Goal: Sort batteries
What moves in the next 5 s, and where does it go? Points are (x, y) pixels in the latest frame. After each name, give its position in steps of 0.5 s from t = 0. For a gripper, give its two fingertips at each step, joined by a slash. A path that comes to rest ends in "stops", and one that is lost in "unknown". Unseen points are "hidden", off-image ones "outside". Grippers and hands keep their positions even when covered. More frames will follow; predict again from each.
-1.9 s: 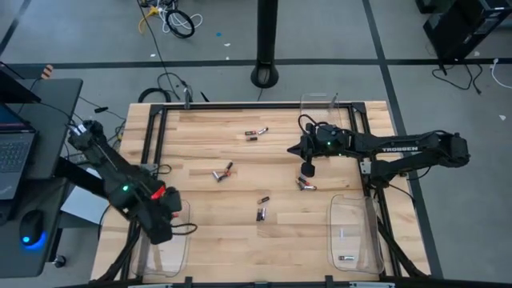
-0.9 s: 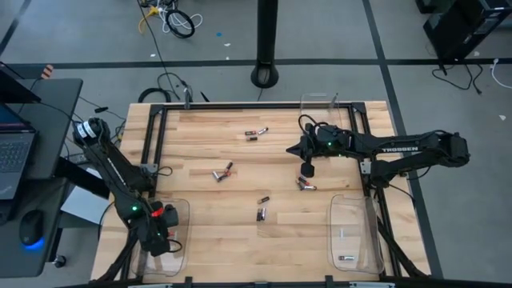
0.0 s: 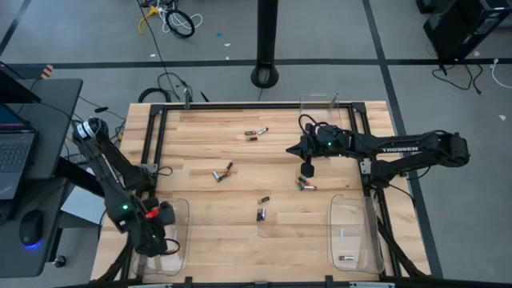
robot's left gripper: (164, 228)/(165, 234) (191, 212)/(191, 212) (234, 186)/(234, 186) (238, 162)/(238, 162) (240, 156)/(240, 157) stops
robot's right gripper: (286, 152)/(286, 151) (285, 152)/(286, 152) (278, 154)/(278, 154) (279, 149)/(279, 149) (281, 144)/(282, 142) (277, 144)/(278, 140) (277, 175)/(277, 169) (296, 185)/(299, 180) (298, 189)/(301, 185) stops

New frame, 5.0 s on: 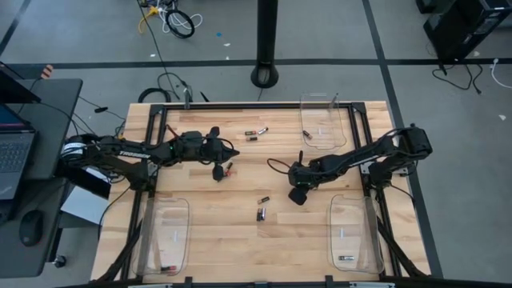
robot's right gripper: (297, 188)/(298, 186) (289, 170)/(290, 167) (311, 123)/(312, 121) (317, 113)/(319, 112) (314, 118)/(316, 117) (316, 119)/(317, 117) (315, 118)/(316, 116) (305, 120)/(307, 119) (305, 123)/(307, 122) (307, 129)/(310, 128) (309, 132)/(312, 131)

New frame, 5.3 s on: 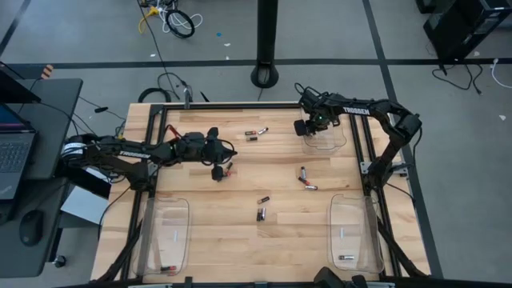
robot's left gripper: (237, 153)/(237, 153) (237, 153)/(237, 153) (237, 152)/(237, 152) (238, 151)/(238, 151) (233, 154)/(233, 154) (229, 156)/(229, 156) (223, 161)/(225, 165) (215, 170)/(216, 176) (212, 174)/(211, 180) stops
robot's right gripper: (310, 132)/(313, 131) (311, 131)/(316, 130) (308, 117)/(308, 117) (287, 145)/(287, 144) (282, 161)/(282, 160) (279, 165)/(280, 164) (276, 167)/(277, 166) stops

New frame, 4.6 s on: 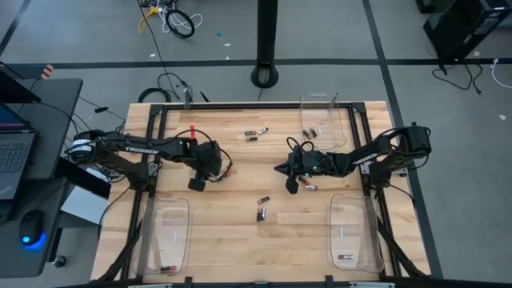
silver battery: (216, 175) hidden hidden hidden hidden (247, 171) (248, 169) stops
robot's left gripper: (214, 170)/(212, 176) (216, 172)/(213, 178) (213, 174)/(210, 180) (209, 182)/(208, 184) (227, 184)/(226, 186) (246, 171)/(246, 174) (249, 169)/(248, 172) stops
robot's right gripper: (274, 169)/(274, 169) (274, 169)/(274, 168) (274, 171)/(274, 170) (274, 171)/(274, 170) (272, 173)/(272, 172) (266, 168)/(266, 167) (256, 166)/(256, 161) (255, 169)/(255, 160) (255, 168)/(255, 159) (254, 170)/(254, 160) (251, 171)/(252, 161)

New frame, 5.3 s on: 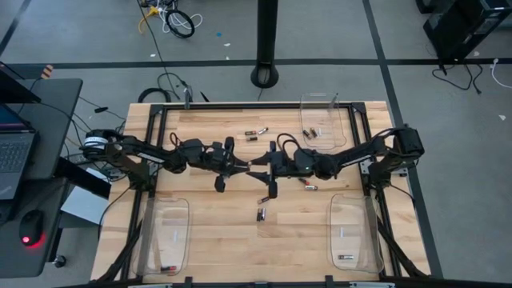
silver battery: (249, 166) (249, 167) (249, 168) (249, 169) (249, 169) (249, 169) (249, 169) (251, 168) (270, 171) (305, 189) hidden
robot's right gripper: (246, 173)/(247, 163) (245, 172)/(246, 162) (247, 170)/(248, 160) (248, 170)/(248, 164) (248, 170)/(248, 167) (248, 170)/(248, 167) (248, 170)/(248, 167) (249, 170)/(249, 166) (266, 170)/(266, 167) (305, 191)/(305, 188) (341, 214)/(342, 212)

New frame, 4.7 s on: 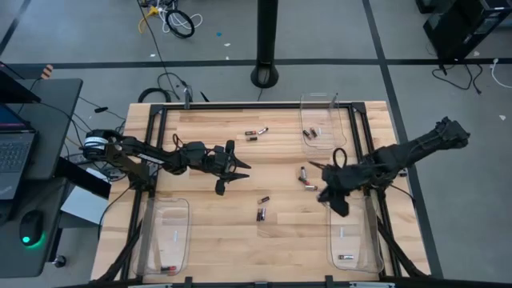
silver battery: (320, 199) hidden hidden hidden hidden (340, 232) (340, 236) stops
robot's left gripper: (251, 168)/(250, 176) (251, 166)/(250, 174) (251, 167)/(250, 175) (251, 166)/(250, 174) (251, 166)/(250, 174) (251, 164)/(251, 172) (251, 165)/(250, 173) (250, 165)/(249, 173) (249, 166)/(248, 173) (242, 172)/(242, 178) (221, 176)/(222, 183)
robot's right gripper: (319, 201)/(319, 199) (351, 211)/(352, 208) (344, 217)/(344, 215) (346, 218)/(346, 214) (349, 213)/(350, 208) (324, 191)/(324, 189) (294, 186)/(294, 186) (272, 188)/(271, 184) (266, 199)/(265, 191) (271, 188)/(271, 180) (273, 186)/(273, 178)

